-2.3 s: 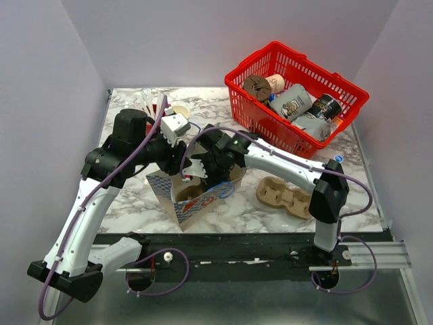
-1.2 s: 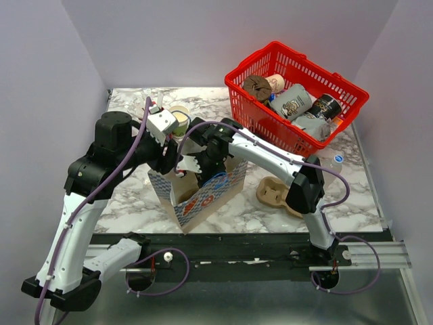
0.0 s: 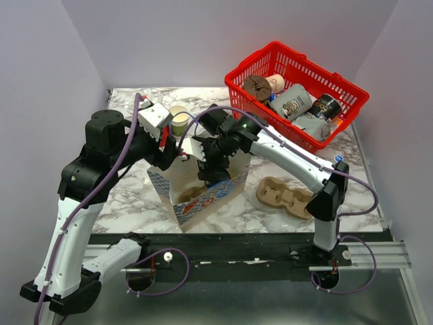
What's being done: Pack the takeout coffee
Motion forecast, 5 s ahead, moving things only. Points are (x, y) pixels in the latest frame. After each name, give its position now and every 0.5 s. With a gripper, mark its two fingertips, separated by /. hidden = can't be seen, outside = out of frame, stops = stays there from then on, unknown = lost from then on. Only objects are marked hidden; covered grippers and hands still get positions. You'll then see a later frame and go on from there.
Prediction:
blue checkered paper bag: (199, 182) (199, 181) (200, 179) (202, 175) (205, 173) (202, 171) (190, 167) stops
coffee cup with black lid: (216, 179) (216, 179) (216, 179) (215, 177) (215, 173) (212, 169) (203, 163) stops
brown cardboard cup carrier: (202, 190) (202, 190) (202, 190) (200, 186) (198, 182) (197, 180) (191, 178) stops
robot's left gripper: (164, 133)/(182, 149) (166, 146)/(184, 160) (177, 151)/(184, 157) (181, 152)/(181, 152) (185, 158)/(185, 158) (184, 159)/(184, 159) (172, 139)/(185, 152) (133, 93)/(154, 101) (135, 94)/(148, 96) (134, 87)/(142, 88) (131, 92)/(141, 92)
robot's right gripper: (212, 183)/(207, 159) (212, 157)/(212, 128) (226, 135)/(236, 108) (234, 132)/(248, 108) (237, 128)/(252, 104) (234, 124)/(249, 99) (236, 114)/(253, 89) (241, 103)/(260, 82) (233, 117)/(248, 98) (230, 118)/(245, 99) (229, 119)/(244, 100)

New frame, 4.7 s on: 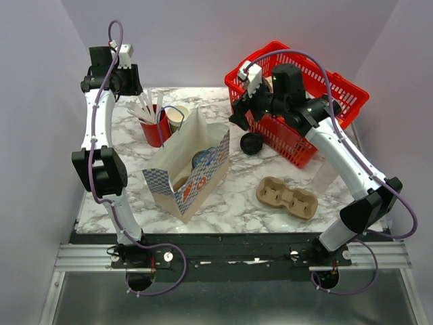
white wrapped straw: (149, 116) (149, 116) (150, 115) (148, 116) (147, 116) (144, 114) (141, 105) (138, 98) (151, 106) (177, 157) (181, 169)
robot's left gripper: (131, 89)/(140, 90) (134, 94)/(142, 95) (140, 94)/(140, 94) (139, 99)/(142, 99) (141, 97)/(141, 97) (133, 81)/(133, 81) (132, 77)/(132, 77) (127, 59)/(127, 59) (140, 57)/(140, 57) (164, 86)/(170, 90) (118, 69)/(149, 79)
robot's right gripper: (230, 118)/(244, 99) (229, 119)/(244, 100) (229, 119)/(244, 100) (229, 120)/(244, 101) (229, 122)/(243, 103) (229, 122)/(243, 103) (230, 122)/(244, 103) (237, 117)/(252, 97) (243, 132)/(258, 111) (246, 130)/(261, 109) (259, 107)/(282, 89)

